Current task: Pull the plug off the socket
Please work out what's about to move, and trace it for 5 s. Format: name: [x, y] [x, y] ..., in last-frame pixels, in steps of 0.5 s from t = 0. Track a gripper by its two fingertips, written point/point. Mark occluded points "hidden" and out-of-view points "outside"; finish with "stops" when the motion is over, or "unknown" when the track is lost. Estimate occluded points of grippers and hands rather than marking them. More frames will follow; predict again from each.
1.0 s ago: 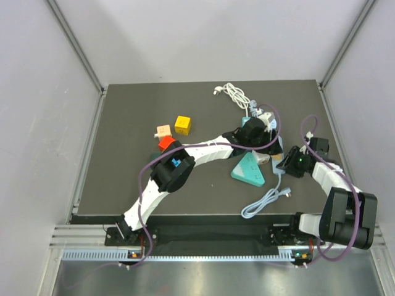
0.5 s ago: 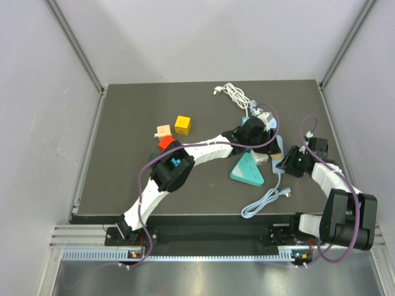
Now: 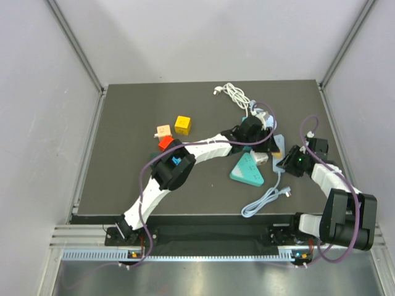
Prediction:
small yellow-orange plug adapter: [276, 154] [278, 153] [280, 152] [281, 152] [280, 151] [280, 153] [277, 154] [274, 155] [272, 151] [244, 152] [217, 160]
long light blue power strip: [278, 154] [281, 153] [283, 153] [284, 153] [283, 153] [285, 155] [292, 155] [300, 155] [293, 152] [280, 151] [281, 153]
robot's left gripper: [272, 152]/[279, 152] [275, 151]/[284, 150] [276, 151]/[286, 151] [278, 151]/[283, 151] [276, 152]/[281, 152] [277, 153]/[282, 154] [275, 153]/[280, 153] [269, 154]/[274, 154] [269, 148]/[274, 149] [238, 152]/[243, 154] [212, 158]/[218, 161]
robot's right gripper: [279, 165]/[284, 169] [280, 164]/[285, 167] [280, 164]/[285, 166] [281, 163]/[285, 166] [279, 162]/[285, 166] [279, 163]/[284, 167] [279, 163]/[284, 167] [293, 162]/[296, 165] [285, 159]/[288, 162] [273, 155]/[280, 161] [284, 155]/[297, 164]

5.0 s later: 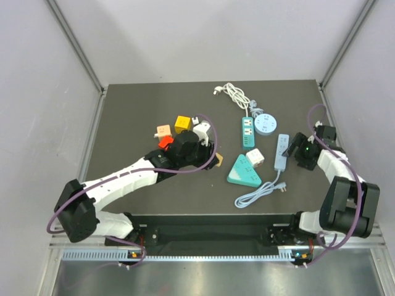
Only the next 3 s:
small yellow-orange plug adapter: [217, 160] hidden hidden hidden hidden hidden [189, 149]
robot's left gripper: [212, 158]/[218, 161] [183, 158]/[190, 159] [183, 147]/[189, 150] [186, 144]/[192, 147] [182, 142]/[198, 150] [191, 155]/[210, 160] [192, 178]/[201, 181]
robot's right gripper: [284, 155]/[297, 164] [277, 152]/[295, 158] [264, 152]/[283, 156] [264, 155]/[283, 159] [264, 156]/[282, 160] [253, 159]/[273, 162] [238, 167]/[251, 171]

